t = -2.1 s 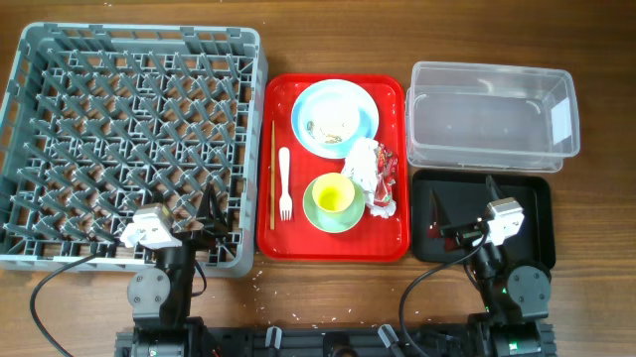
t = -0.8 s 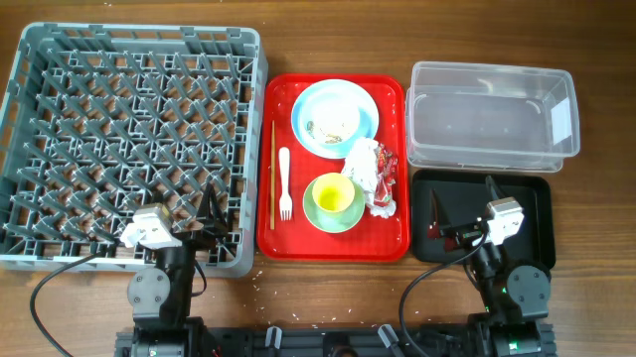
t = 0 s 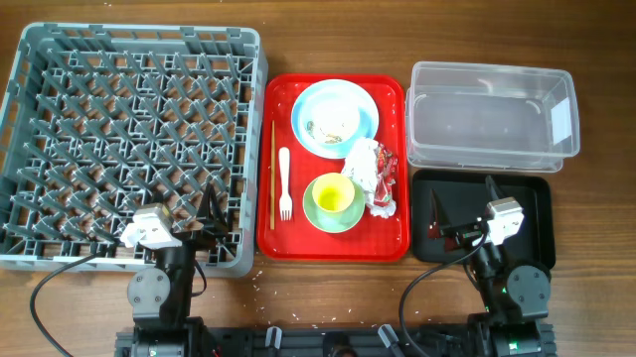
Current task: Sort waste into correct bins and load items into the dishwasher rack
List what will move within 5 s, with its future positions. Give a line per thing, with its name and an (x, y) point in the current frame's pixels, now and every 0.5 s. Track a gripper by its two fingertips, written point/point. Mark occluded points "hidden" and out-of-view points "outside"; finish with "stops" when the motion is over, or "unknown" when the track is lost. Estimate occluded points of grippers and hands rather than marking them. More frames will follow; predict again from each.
white plastic fork: (285, 184) (285, 184) (285, 184) (285, 184) (285, 184) (285, 184) (285, 184) (285, 184) (284, 182) (280, 171) hidden
robot's left gripper: (160, 192)/(208, 185) (161, 198)/(212, 191) (210, 188)/(248, 181) (245, 195)/(261, 195) (287, 197)/(287, 197) (276, 181)/(282, 180) (273, 179)/(275, 178) (276, 175)/(287, 173) (281, 180)/(289, 179) (278, 149)/(278, 149) (217, 152)/(235, 151)

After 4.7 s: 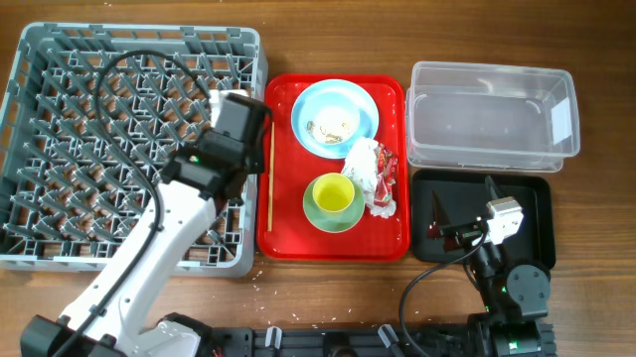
wooden chopstick: (271, 177) (271, 177) (271, 177) (271, 177) (271, 177) (271, 177) (271, 177) (282, 167) (268, 153) (227, 141) (222, 164)
robot's left gripper: (234, 144)/(235, 144) (224, 152)/(237, 152) (280, 177)/(291, 178) (291, 187)/(302, 188) (284, 190)/(297, 190) (278, 184)/(291, 182) (274, 191)/(285, 190) (280, 187)/(283, 187) (255, 143)/(255, 143) (220, 160)/(221, 160) (207, 163)/(233, 162)

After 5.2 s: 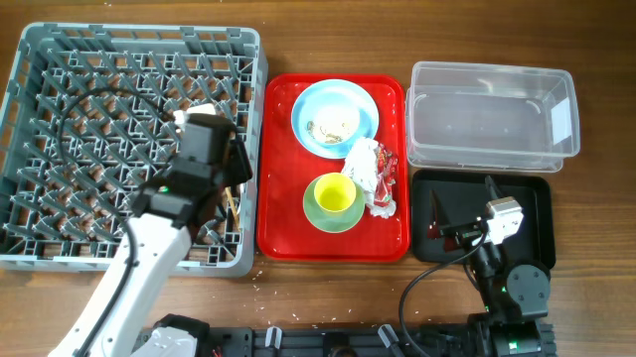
red wrapper: (385, 176) (385, 176) (385, 176) (385, 176) (385, 176) (385, 176) (385, 176) (385, 176) (387, 178) (435, 145) hidden
robot's left gripper: (204, 159)/(239, 152) (184, 180)/(217, 154) (176, 184)/(214, 164) stops
robot's right gripper: (433, 189)/(485, 178) (433, 189)/(485, 178) (433, 189)/(485, 178) (433, 190)/(485, 178) (442, 178)/(493, 168) (386, 168)/(404, 166) (310, 203)/(330, 194) (379, 167)/(400, 169) (386, 178)/(386, 178) (460, 113)/(471, 119) (385, 124)/(416, 126)

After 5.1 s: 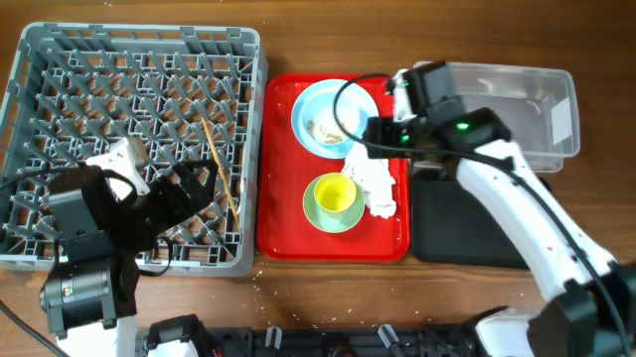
crumpled white napkin: (370, 177) (380, 162) (412, 148) (477, 134) (482, 125) (472, 117) stops
robot's right gripper: (366, 137)/(397, 136) (365, 174)/(376, 174) (466, 87)/(467, 87) (500, 113)/(501, 113) (472, 90)/(497, 111) (477, 91)/(518, 109) (327, 162)/(362, 150) (219, 141)/(243, 125) (202, 134)/(217, 123) (201, 137)/(214, 126) (206, 134)/(207, 134)

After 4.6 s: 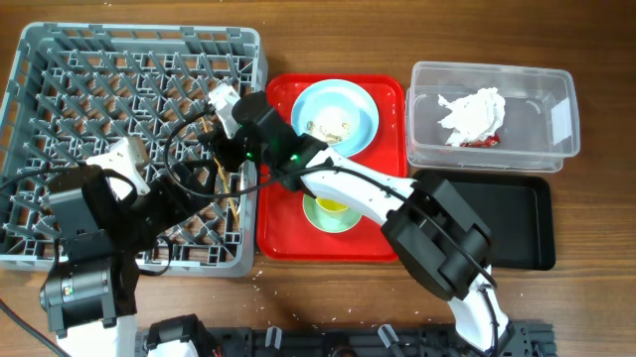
wooden chopstick: (221, 173) (223, 160) (231, 153) (240, 158) (230, 170) stops
robot's right gripper: (200, 139)/(212, 129) (206, 132)/(207, 131) (229, 94)/(230, 93) (235, 106)/(267, 105) (319, 141)/(366, 124) (358, 169)/(406, 155) (342, 162)/(389, 150) (333, 167)/(370, 155) (301, 204)/(319, 195) (315, 200)/(322, 197) (309, 183)/(330, 175)

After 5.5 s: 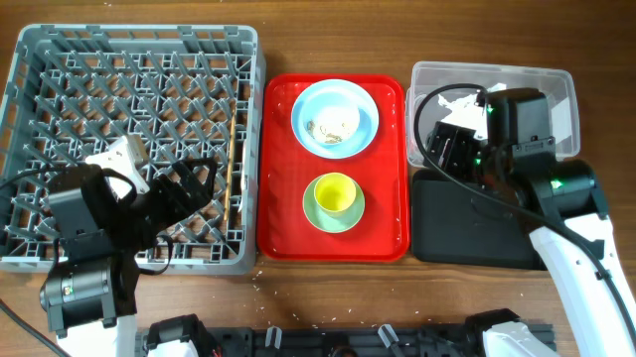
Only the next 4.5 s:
light blue bowl: (331, 116) (331, 116) (331, 116) (337, 112) (364, 118) (409, 144) (455, 170) (478, 184) (467, 182) (467, 175)
rice and food scraps: (329, 128) (329, 128) (329, 128) (335, 124) (364, 130) (414, 156) (464, 183) (489, 203) (478, 212) (476, 215)
robot's right gripper: (429, 138)/(482, 149) (341, 141)/(373, 132) (293, 119)/(306, 113) (313, 131)/(313, 131) (356, 122)/(356, 122) (477, 135)/(478, 135) (478, 166)/(478, 166) (483, 177)/(483, 177) (476, 173)/(476, 173) (479, 169)/(479, 169)

